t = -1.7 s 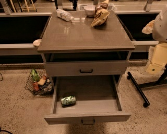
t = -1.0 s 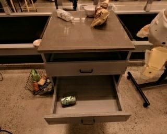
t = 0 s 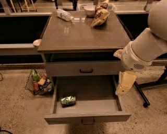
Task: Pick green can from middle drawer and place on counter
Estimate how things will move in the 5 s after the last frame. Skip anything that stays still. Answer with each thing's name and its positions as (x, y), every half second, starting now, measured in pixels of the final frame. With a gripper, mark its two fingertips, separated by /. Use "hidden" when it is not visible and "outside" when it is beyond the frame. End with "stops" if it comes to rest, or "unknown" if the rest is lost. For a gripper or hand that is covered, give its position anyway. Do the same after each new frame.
robot gripper: (117, 94)/(114, 55) (112, 97)/(111, 60) (103, 99)/(105, 67) (93, 100)/(97, 72) (88, 100)/(93, 73) (85, 102)/(91, 78) (82, 105)/(89, 82) (79, 106)/(87, 85) (75, 105)/(82, 85) (72, 104)/(78, 85) (69, 105)/(75, 86)

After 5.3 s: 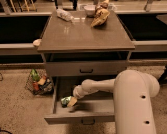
green can: (68, 100) (68, 100) (68, 99) (69, 98) (73, 99) (77, 98) (78, 94) (78, 84) (78, 80) (79, 74) (82, 57)
robot gripper: (68, 106)/(74, 87) (67, 106)/(73, 89) (68, 104)/(72, 92) (69, 103)/(73, 92) (74, 104)/(77, 93) (78, 103)/(81, 92) (79, 99)/(82, 88) (80, 90)/(82, 77) (80, 86)/(82, 73) (81, 80)/(83, 66) (84, 64)/(86, 49)

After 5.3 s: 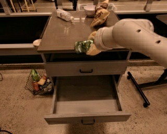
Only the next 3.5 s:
green can: (84, 46) (85, 43) (85, 39) (83, 31) (80, 26) (79, 27) (79, 29) (80, 30)
robot gripper: (87, 54)/(88, 38) (87, 50)/(89, 34) (88, 46)/(90, 30) (84, 38)/(87, 24) (80, 33)/(85, 19) (79, 33)/(85, 21) (79, 35)/(85, 24) (79, 35)/(85, 25)

